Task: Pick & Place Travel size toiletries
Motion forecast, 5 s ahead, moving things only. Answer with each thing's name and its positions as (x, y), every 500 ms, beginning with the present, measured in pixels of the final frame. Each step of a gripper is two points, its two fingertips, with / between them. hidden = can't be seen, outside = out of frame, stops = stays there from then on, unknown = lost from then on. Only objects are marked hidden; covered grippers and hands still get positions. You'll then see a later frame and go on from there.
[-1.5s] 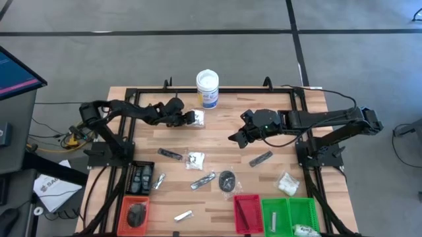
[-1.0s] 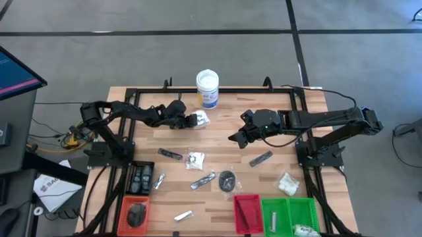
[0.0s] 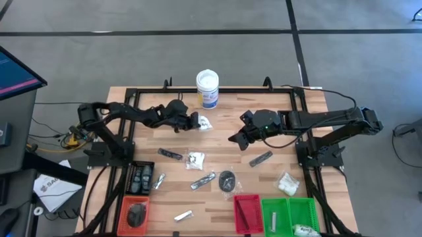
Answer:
clear packet of white cotton swabs: (203, 123) (208, 123) (213, 123) (217, 122) (219, 122) (220, 123) (221, 123) stops
robot's left gripper: (200, 126)/(200, 126) (206, 122)/(206, 122) (209, 120)/(209, 120) (212, 119)/(212, 119) (215, 120)/(215, 120) (215, 121)/(215, 121) (217, 119)/(217, 119) stops
robot's right gripper: (229, 139)/(229, 139) (228, 143)/(228, 143) (225, 140)/(226, 137) (227, 135)/(230, 123) (223, 132)/(228, 120) (223, 130)/(227, 119) (223, 130)/(227, 119) (221, 130)/(226, 118) (222, 127)/(225, 119) stops

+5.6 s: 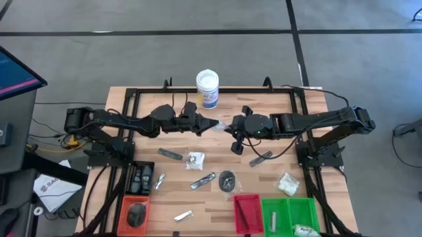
clear packet of white cotton swabs: (221, 126) (233, 133) (258, 161) (286, 189) (303, 205) (307, 212) (306, 213) (304, 214) (302, 214) (300, 215) (299, 217)
robot's left gripper: (219, 122)/(219, 122) (218, 117)/(217, 115) (217, 118)/(217, 116) (210, 132)/(211, 130) (201, 143)/(202, 142) (210, 150)/(211, 150) (216, 154)/(217, 154) stops
robot's right gripper: (224, 129)/(224, 128) (239, 134)/(239, 134) (264, 162)/(264, 162) (294, 192)/(294, 192) (314, 206)/(314, 206) (315, 213)/(315, 213) (314, 213)/(314, 213) (315, 213)/(315, 213) (309, 214)/(309, 214) (307, 215)/(307, 215) (306, 219)/(306, 219)

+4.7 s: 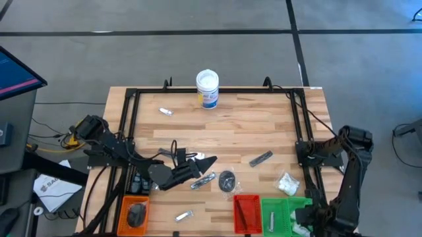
robot's left gripper: (216, 157)/(217, 157) (216, 157)/(217, 157) (216, 157)/(217, 157) (216, 157)/(217, 157) (216, 157)/(217, 157) (216, 157)/(217, 157) (216, 157)/(217, 157) (219, 151)/(220, 151) (227, 135)/(229, 135) (214, 113)/(216, 114) (199, 113)/(203, 115)
robot's right gripper: (306, 215)/(306, 215) (306, 219)/(306, 219) (305, 221)/(305, 220) (309, 230)/(308, 223) (313, 226)/(311, 216) (314, 216)/(312, 207) (308, 203)/(307, 198) (291, 191)/(291, 187) (274, 171)/(275, 167) (252, 150)/(253, 147) (246, 142)/(247, 139)

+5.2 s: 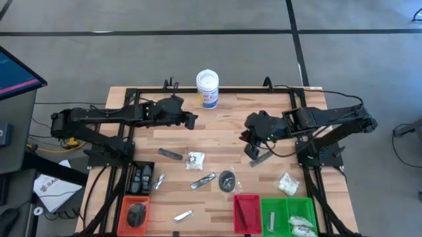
small white wrapped tube: hidden hidden (166, 111) hidden hidden hidden hidden hidden (210, 147) (210, 147) (214, 151)
robot's left gripper: (194, 114)/(198, 116) (185, 107)/(185, 107) (168, 105)/(168, 105) (168, 112)/(168, 112) (172, 117)/(172, 117) (169, 112)/(169, 112) (175, 119)/(175, 119) (202, 145)/(202, 145) (213, 139)/(213, 139) (194, 141)/(194, 141) (205, 149)/(205, 149)
robot's right gripper: (240, 138)/(241, 135) (217, 129)/(219, 127) (214, 136)/(215, 134) (218, 138)/(220, 136) (221, 142)/(221, 139) (224, 142)/(225, 140) (224, 142)/(225, 140) (226, 137)/(227, 135) (234, 134)/(236, 132) (232, 146)/(233, 144) (228, 144)/(229, 144)

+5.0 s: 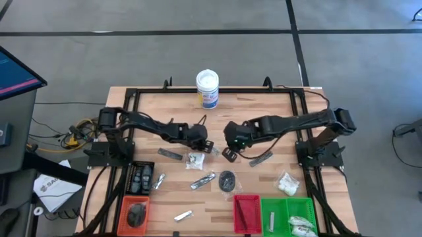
small white wrapped tube: (214, 151) (222, 153) (220, 152) (220, 152) hidden hidden hidden (222, 160) (232, 161) (249, 171) (266, 200)
robot's left gripper: (205, 149)/(205, 149) (220, 151)/(220, 151) (215, 143)/(215, 143) (207, 147)/(207, 147) (205, 141)/(205, 141) (206, 139)/(206, 139) (206, 138)/(206, 138) (206, 138)/(206, 138) (207, 137)/(207, 137) (209, 139)/(209, 139) (208, 150)/(208, 150)
robot's right gripper: (228, 144)/(229, 144) (232, 149)/(233, 149) (222, 158)/(225, 151) (217, 156)/(220, 146) (220, 159)/(223, 150) (218, 160)/(222, 152) (220, 162)/(223, 154) (222, 161)/(222, 160) (233, 157)/(233, 157) (250, 172)/(250, 172) (271, 203)/(271, 203)

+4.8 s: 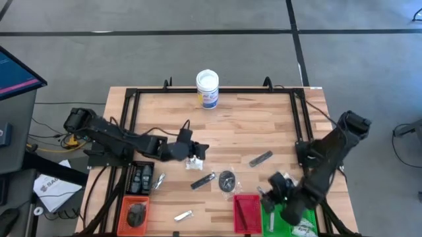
small white wrapped tube: (262, 193) (272, 211) hidden hidden hidden hidden hidden hidden hidden hidden hidden
robot's left gripper: (209, 145)/(209, 145) (208, 153)/(208, 153) (207, 158)/(207, 158) (207, 158)/(207, 158) (207, 158)/(207, 158) (207, 158)/(207, 158) (207, 159)/(207, 159) (207, 161)/(207, 161) (209, 161)/(209, 161) (212, 155)/(212, 155) (214, 146)/(214, 146)
robot's right gripper: (263, 195)/(263, 195) (275, 213)/(275, 213) (281, 215)/(281, 214) (282, 217)/(283, 216) (281, 220)/(283, 218) (274, 218)/(276, 215) (267, 219)/(268, 216) (262, 215)/(263, 212) (255, 204)/(257, 201) (254, 189)/(254, 188) (256, 178)/(256, 178)

